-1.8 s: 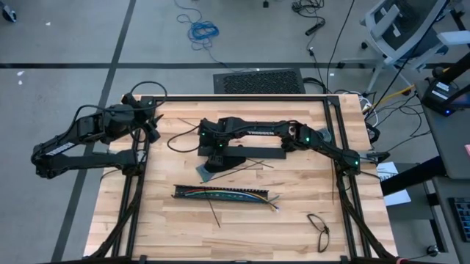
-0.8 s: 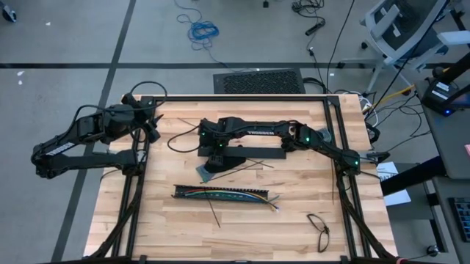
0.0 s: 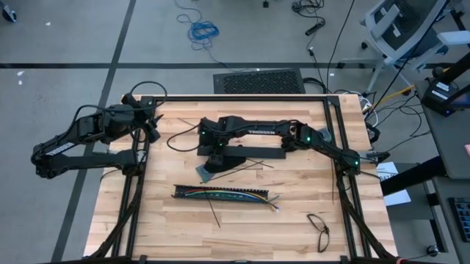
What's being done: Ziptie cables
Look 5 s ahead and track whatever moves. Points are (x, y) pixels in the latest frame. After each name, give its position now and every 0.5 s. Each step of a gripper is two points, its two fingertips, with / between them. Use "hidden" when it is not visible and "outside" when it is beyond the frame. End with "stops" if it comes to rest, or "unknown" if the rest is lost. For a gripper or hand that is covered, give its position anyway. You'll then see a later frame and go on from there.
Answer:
flat black duct cover: (242, 152) (247, 154) (252, 157) (257, 160) (263, 163) (271, 166) (282, 175) (295, 195) (309, 200) (306, 197) (299, 187)
robot's left gripper: (159, 106)/(165, 115) (159, 106)/(165, 115) (159, 106)/(165, 115) (159, 106)/(165, 115) (158, 106)/(164, 115) (158, 107)/(164, 116) (162, 111)/(167, 121) (160, 114)/(164, 123) (152, 118)/(157, 127) (152, 119)/(157, 128) (170, 139)/(173, 147)
robot's right gripper: (212, 154)/(213, 145) (212, 149)/(213, 140) (221, 155)/(222, 146) (225, 162)/(226, 153) (226, 162)/(227, 153) (234, 169)/(235, 159) (241, 174)/(243, 163) (250, 195)/(252, 183) (268, 199)/(270, 187) (266, 191)/(270, 180) (265, 192)/(265, 180)

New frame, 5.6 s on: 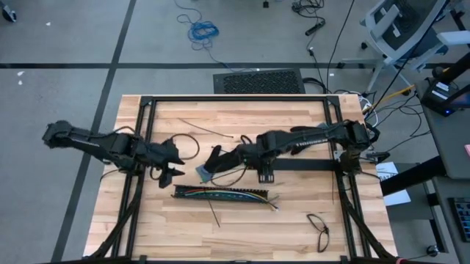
flat black duct cover: (295, 165) (286, 177) (284, 177) (282, 175) (294, 178) (302, 189) (310, 194) (317, 198) (320, 203) stops
robot's right gripper: (263, 170)/(263, 159) (259, 179)/(259, 168) (261, 183)/(261, 172) (250, 174)/(251, 163) (263, 183)/(262, 172) (266, 193)/(267, 182) (278, 190)/(278, 178) (282, 198)/(283, 187) (279, 201)/(281, 190) stops

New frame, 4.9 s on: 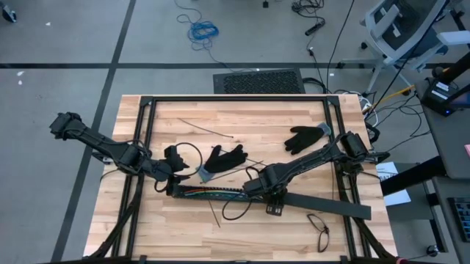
flat black duct cover: (322, 205) (322, 206) (304, 189) (301, 165) (299, 141) (301, 137) (303, 134) (304, 135) (304, 141) (303, 140) (303, 121)
slotted cable duct with colored wires: (221, 194) (221, 194) (220, 188) (221, 188) (221, 188) (222, 182) (224, 176) (220, 173) stops
black zip tie: (211, 208) (211, 208) (214, 201) (214, 201) (214, 201) (215, 194) (216, 188) (212, 184) stops
robot's left gripper: (189, 168)/(190, 178) (189, 168)/(190, 178) (190, 170)/(191, 180) (197, 180)/(196, 190) (215, 192)/(214, 201) (208, 202)/(209, 211) (211, 191)/(213, 200) (206, 184)/(208, 193) (195, 184)/(196, 193) (181, 173)/(184, 181) (173, 179)/(176, 187)
robot's right gripper: (279, 202)/(281, 191) (279, 204)/(281, 193) (266, 184)/(270, 173) (261, 153)/(266, 143) (267, 132)/(271, 122) (269, 122)/(274, 112) (272, 119)/(277, 109) (273, 120)/(279, 110) (268, 130)/(273, 120) (266, 135)/(269, 125) (273, 112)/(278, 103)

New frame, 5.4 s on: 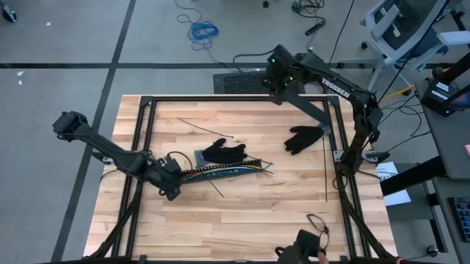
flat black duct cover: (303, 106) (299, 119) (297, 138) (297, 157) (296, 162) (296, 163) (296, 163) (295, 164) (291, 160) (286, 147) (283, 139)
black zip tie: (210, 182) (207, 180) (205, 179) (205, 178) (204, 177) (204, 177) (204, 177) (204, 176) (203, 174) (203, 174) (198, 171)
black zip tie: (325, 171) (325, 171) (325, 171) (325, 171) (325, 171) (325, 171) (325, 171) (325, 171) (322, 170) (312, 166) (306, 164)
robot's left gripper: (178, 180)/(182, 188) (175, 175)/(178, 183) (168, 170)/(170, 179) (166, 169)/(169, 177) (164, 169)/(167, 177) (161, 175)/(164, 184) (171, 179)/(175, 187) (185, 165)/(189, 174) (199, 162)/(201, 172) (206, 155)/(207, 164) (204, 163)/(204, 164)
robot's right gripper: (273, 93)/(278, 84) (272, 101)/(275, 91) (262, 128)/(265, 119) (259, 160)/(260, 150) (266, 162)/(266, 152) (259, 163)/(259, 154) (262, 164)/(262, 154) (266, 164)/(266, 154) (262, 163)/(263, 154) (254, 136)/(257, 127) (256, 125)/(260, 117)

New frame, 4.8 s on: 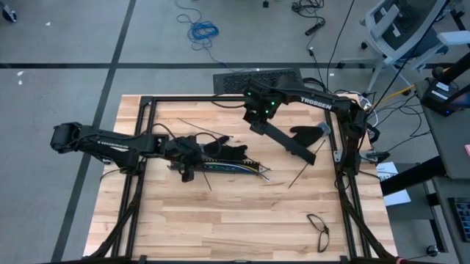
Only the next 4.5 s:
flat black duct cover: (283, 139) (284, 138) (291, 145) (299, 162) (297, 171) (295, 177) (295, 176) stops
slotted cable duct with colored wires: (214, 166) (213, 167) (208, 170) stops
black zip tie: (203, 174) (192, 168) (189, 171) (189, 173) (188, 173) (188, 172) (189, 175) (189, 176) stops
robot's left gripper: (205, 162)/(205, 164) (204, 169)/(204, 169) (195, 174)/(195, 174) stops
robot's right gripper: (257, 127)/(261, 118) (257, 125)/(261, 116) (268, 130)/(272, 121) (270, 156)/(272, 147) (267, 169)/(268, 160) (262, 172)/(264, 163) (262, 174)/(263, 164) stops

